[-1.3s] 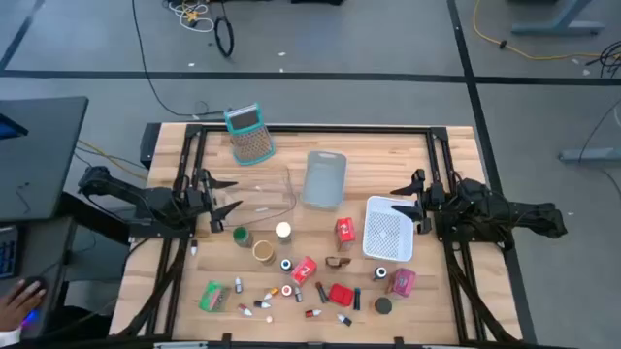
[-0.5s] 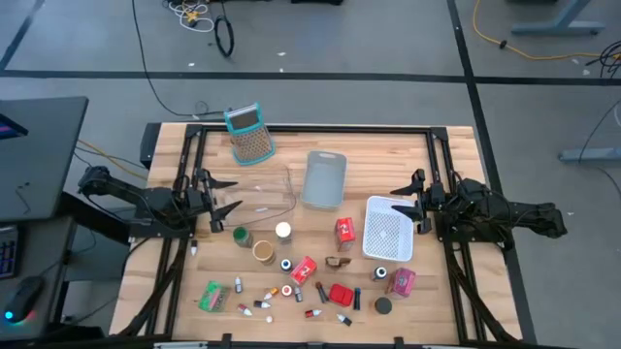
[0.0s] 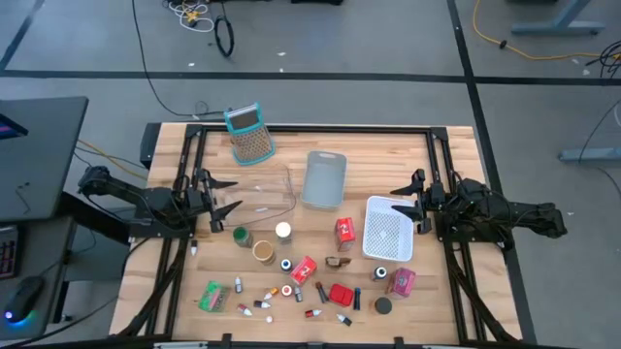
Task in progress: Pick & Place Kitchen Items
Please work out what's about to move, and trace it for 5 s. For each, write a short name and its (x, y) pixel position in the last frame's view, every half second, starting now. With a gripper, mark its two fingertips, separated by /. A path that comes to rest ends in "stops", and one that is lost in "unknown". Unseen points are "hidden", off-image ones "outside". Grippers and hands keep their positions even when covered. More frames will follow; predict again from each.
robot's left gripper: (238, 184)/(243, 201) (238, 184)/(243, 201) (238, 184)/(243, 201) (238, 184)/(243, 201) (238, 184)/(243, 201) (238, 184)/(243, 201) (238, 184)/(243, 201) (238, 184)/(243, 201) (237, 183)/(242, 200) (236, 185)/(235, 201) (230, 170)/(234, 182)
robot's right gripper: (391, 206)/(390, 193) (391, 206)/(390, 193) (391, 206)/(390, 193) (391, 206)/(390, 193) (391, 206)/(390, 193) (391, 206)/(390, 193) (391, 206)/(390, 193) (391, 206)/(390, 193) (391, 206)/(390, 193) (393, 204)/(392, 190) (415, 151)/(422, 144)

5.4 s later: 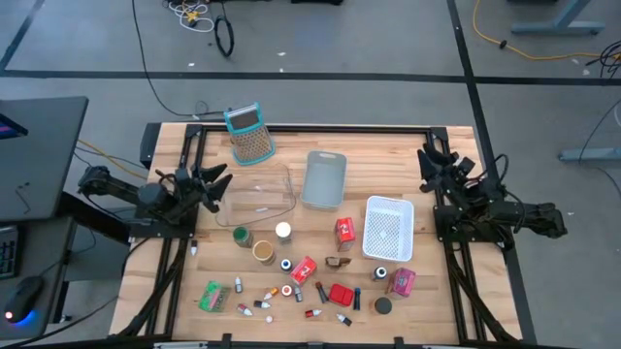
red carton: (344, 234) (344, 234) (344, 234) (344, 234) (344, 234) (343, 234) (338, 233) (331, 212) (325, 167) (327, 163) (329, 153)
gray plastic bin: (324, 180) (324, 180) (324, 180) (324, 180) (324, 180) (324, 180) (324, 180) (324, 180) (324, 180) (324, 178) (325, 167)
robot's left gripper: (227, 166)/(233, 176) (231, 169)/(234, 182) (248, 175)/(252, 188) (258, 178)/(263, 191) (257, 175)/(261, 188) (258, 178)/(261, 189) (258, 179)/(261, 188) stops
robot's right gripper: (417, 150)/(423, 144) (410, 157)/(412, 150) (386, 172)/(386, 163) (348, 197)/(348, 186) (350, 214)/(357, 205) (343, 233)/(350, 225) (343, 232)/(343, 232) (336, 199)/(336, 199) (332, 163)/(332, 163) (332, 157)/(332, 157) (333, 149)/(334, 148)

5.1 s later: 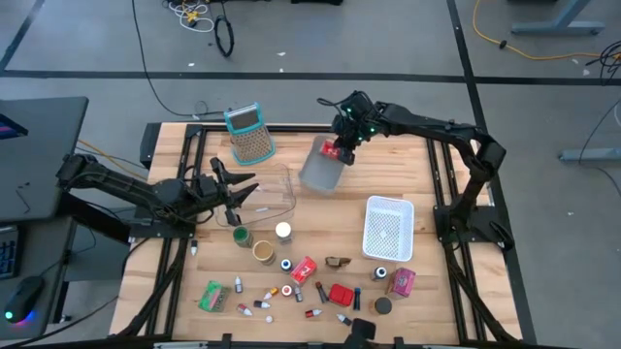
red carton: (303, 270) (303, 270) (303, 270) (303, 270) (303, 270) (301, 271) (311, 229) (320, 187) (327, 168) (331, 165) (334, 162)
robot's right gripper: (335, 148)/(335, 145) (338, 136)/(342, 129) (332, 141)/(335, 134) (318, 218)/(313, 205) (306, 269)/(299, 258) (299, 272)/(296, 266) (298, 260)/(297, 260) (319, 188)/(319, 187) (327, 152)/(327, 152) (332, 155)/(332, 154) (333, 157)/(334, 154)

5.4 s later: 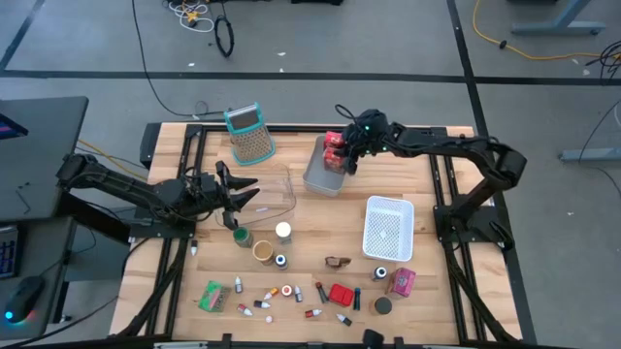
pink packet: (401, 283) (401, 283) (401, 283) (401, 283) (401, 284) (401, 284) (404, 288) (411, 287) (385, 253) (334, 205) (322, 182)
robot's right gripper: (334, 153)/(336, 148) (340, 159)/(341, 152) (361, 212)/(358, 201) (401, 267)/(392, 258) (403, 288)/(394, 279) (399, 291)/(392, 284) (399, 292)/(398, 291) (408, 286)/(408, 286) (396, 257)/(396, 257) (332, 194)/(332, 193) (327, 168)/(327, 168)

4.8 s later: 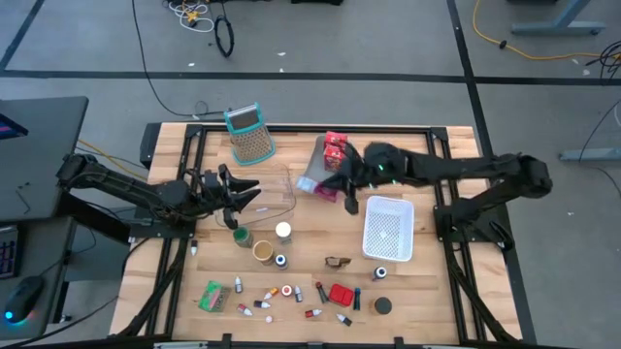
pink packet: (317, 189) (330, 171) stops
robot's left gripper: (260, 183)/(261, 190) (260, 183)/(261, 190) (260, 183)/(261, 190) (260, 183)/(261, 190) (262, 191)/(263, 199) (270, 209)/(270, 217) (251, 231)/(253, 239) (206, 273)/(212, 279) (204, 287)/(210, 292) (204, 289)/(210, 293) (201, 302)/(206, 306)
robot's right gripper: (322, 182)/(322, 181) (330, 163)/(330, 163) (336, 160)/(337, 158) (333, 150)/(335, 144) (318, 162)/(317, 156) (306, 199)/(304, 185) stops

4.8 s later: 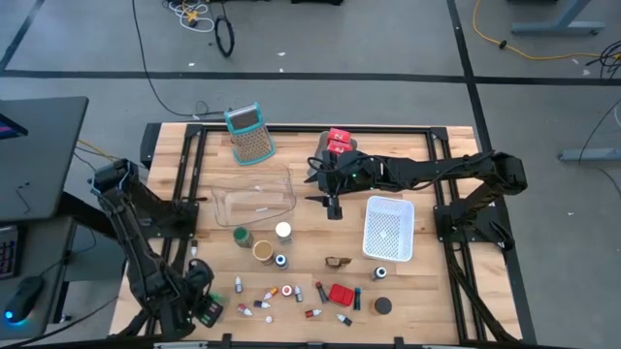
green packet: (211, 303) (211, 306) (212, 308) (214, 307) (216, 305) (216, 305) (216, 305) (218, 304) (226, 297) (236, 261) (278, 202)
robot's left gripper: (203, 302)/(208, 307) (200, 301)/(205, 306) (192, 313)/(194, 316) (196, 308)/(199, 313) (201, 303)/(205, 310) (203, 296)/(207, 304) (202, 297)/(206, 304) (207, 299)/(209, 305) (215, 297)/(215, 297) (222, 262)/(222, 263) (261, 210)/(261, 210)
robot's right gripper: (306, 199)/(305, 183) (306, 198)/(305, 183) (305, 199)/(305, 183) (304, 198)/(304, 182) (304, 198)/(304, 182) (304, 198)/(304, 182) (304, 198)/(304, 182) (305, 198)/(304, 183) (304, 198)/(303, 182) (295, 222)/(289, 205) (291, 222)/(286, 205)

